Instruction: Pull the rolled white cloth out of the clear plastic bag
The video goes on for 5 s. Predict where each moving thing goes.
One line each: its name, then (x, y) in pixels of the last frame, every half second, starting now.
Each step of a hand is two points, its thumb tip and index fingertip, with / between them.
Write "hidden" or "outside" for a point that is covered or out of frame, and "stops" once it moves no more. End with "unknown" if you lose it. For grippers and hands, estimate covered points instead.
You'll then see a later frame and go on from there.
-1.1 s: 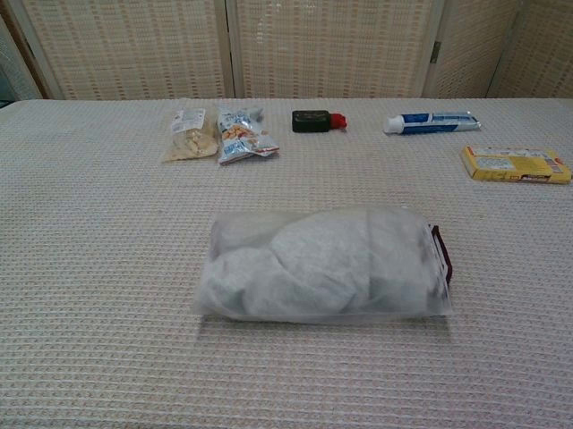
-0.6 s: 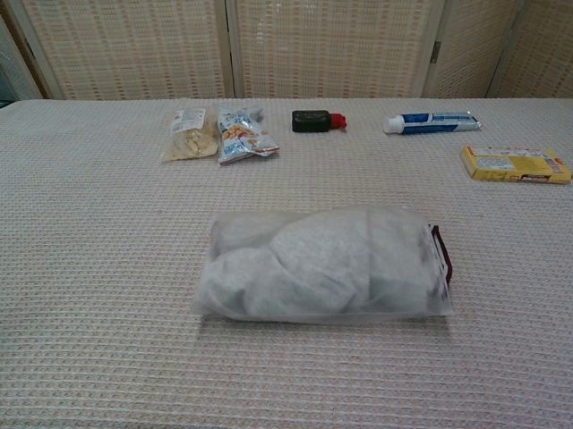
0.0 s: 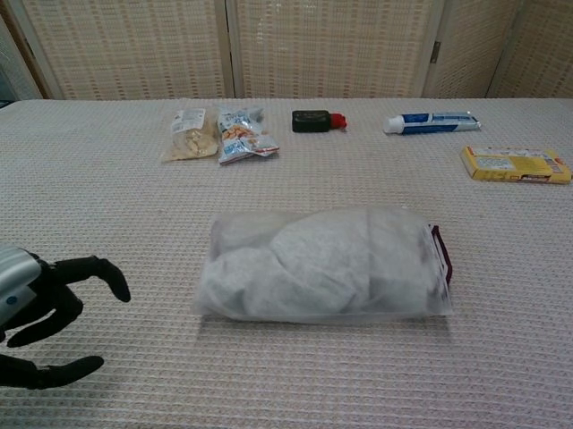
clear plastic bag: (322, 265) (322, 265) (322, 265) (322, 265) (323, 265) (322, 265) (317, 264) (313, 263) (309, 261) (307, 261) (303, 260)
rolled white cloth: (329, 267) (329, 267) (329, 267) (329, 266) (329, 267) (329, 267) (324, 267) (319, 266) (315, 265) (314, 264) (310, 264)
left hand: (102, 361)/(127, 299) (162, 338)/(180, 289) (202, 328)/(216, 287) (209, 307)/(212, 292) (211, 305)/(210, 297) (210, 305)/(208, 299) (200, 295)/(199, 289) (195, 284)/(193, 279) (189, 275)/(187, 270) (189, 273)/(187, 268) (183, 266)/(181, 261)
right hand: outside outside outside outside outside outside (485, 275)/(468, 244) (443, 282)/(427, 247) (432, 293)/(414, 247) (427, 297)/(415, 252) (424, 293)/(419, 268)

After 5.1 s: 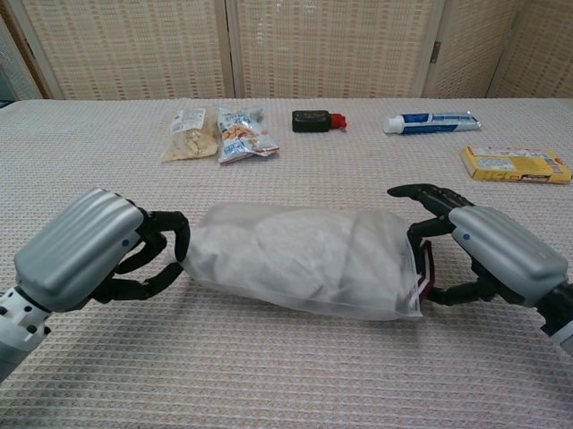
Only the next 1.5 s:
clear plastic bag: (303, 260) (272, 261) (149, 219) (146, 218)
rolled white cloth: (310, 264) (327, 271) (424, 237) (443, 241)
left hand: (182, 265)/(180, 259) (142, 240)/(142, 234) (19, 176)/(20, 169) (19, 201)/(31, 164)
right hand: (424, 292)/(420, 272) (486, 271)/(474, 252) outside outside

